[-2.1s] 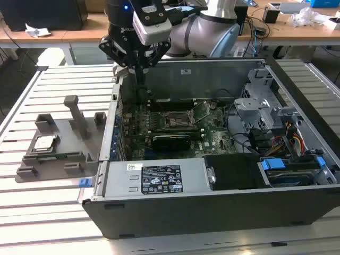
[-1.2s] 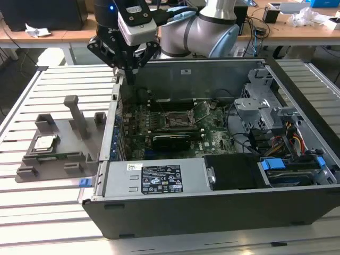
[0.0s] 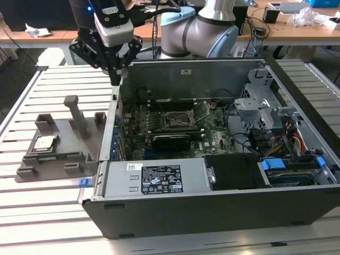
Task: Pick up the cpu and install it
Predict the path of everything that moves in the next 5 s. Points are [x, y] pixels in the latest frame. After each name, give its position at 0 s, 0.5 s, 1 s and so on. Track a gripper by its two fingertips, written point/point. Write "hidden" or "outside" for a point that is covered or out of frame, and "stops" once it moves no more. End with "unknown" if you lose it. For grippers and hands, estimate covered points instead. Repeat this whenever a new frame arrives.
gripper: [120, 84]/[120, 84] [115, 84]/[115, 84] [111, 84]/[110, 84] [106, 84]/[106, 84] [101, 84]/[101, 84] [97, 84]/[97, 84] [93, 84]/[93, 84] [90, 84]/[90, 84] [86, 85]/[86, 85] [83, 85]/[83, 85] [80, 85]/[80, 85]

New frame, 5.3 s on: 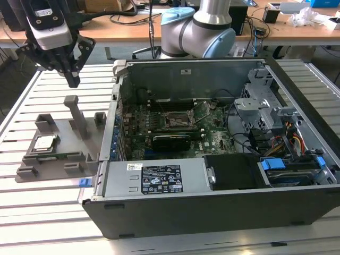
gripper: [78, 85]/[78, 85] [74, 85]/[74, 85] [71, 85]/[71, 85] [68, 85]/[68, 85] [66, 85]/[66, 85] [63, 85]/[62, 85] [61, 85]/[60, 85] [58, 85]/[58, 85] [53, 85]/[53, 85] [50, 86]/[50, 86] [46, 86]/[45, 86]

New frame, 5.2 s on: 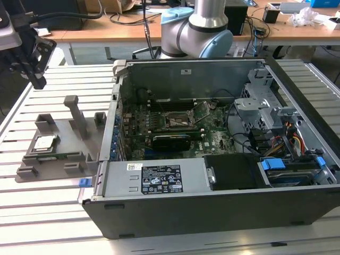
gripper: [44, 86]/[43, 86] [41, 86]/[41, 86] [37, 86]/[37, 86] [33, 86]/[33, 86] [30, 86]/[29, 86] [26, 86]/[26, 86] [23, 86]/[22, 86] [20, 86]/[20, 86] [15, 87]/[15, 87] [10, 87]/[10, 87] [7, 87]/[6, 87]

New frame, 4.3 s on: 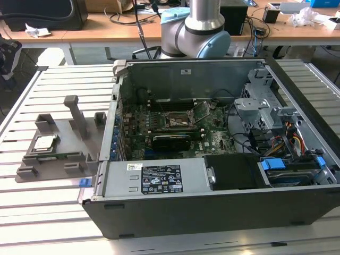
gripper: [12, 87]/[12, 87] [8, 87]/[7, 87] [7, 87]/[6, 87] [7, 87]/[6, 87] [7, 87]/[7, 87] [10, 87]/[3, 87] [18, 85]/outside [19, 85]/outside [18, 87]/outside stops

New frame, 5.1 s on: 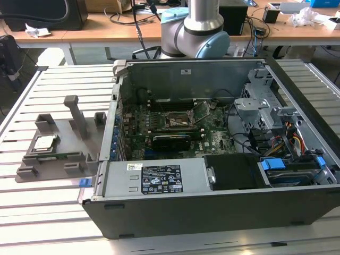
gripper: [19, 88]/outside [19, 90]/outside [20, 90]/outside [20, 91]/outside [20, 92]/outside [21, 92]/outside stops

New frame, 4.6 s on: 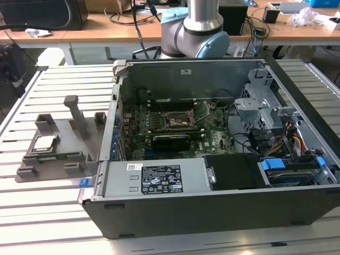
gripper: [22, 94]/outside [22, 95]/outside [22, 95]/outside [23, 96]/outside [23, 96]/outside [23, 97]/outside [24, 97]/outside [24, 98]/outside [25, 99]/outside [25, 100]/outside [26, 101]/outside

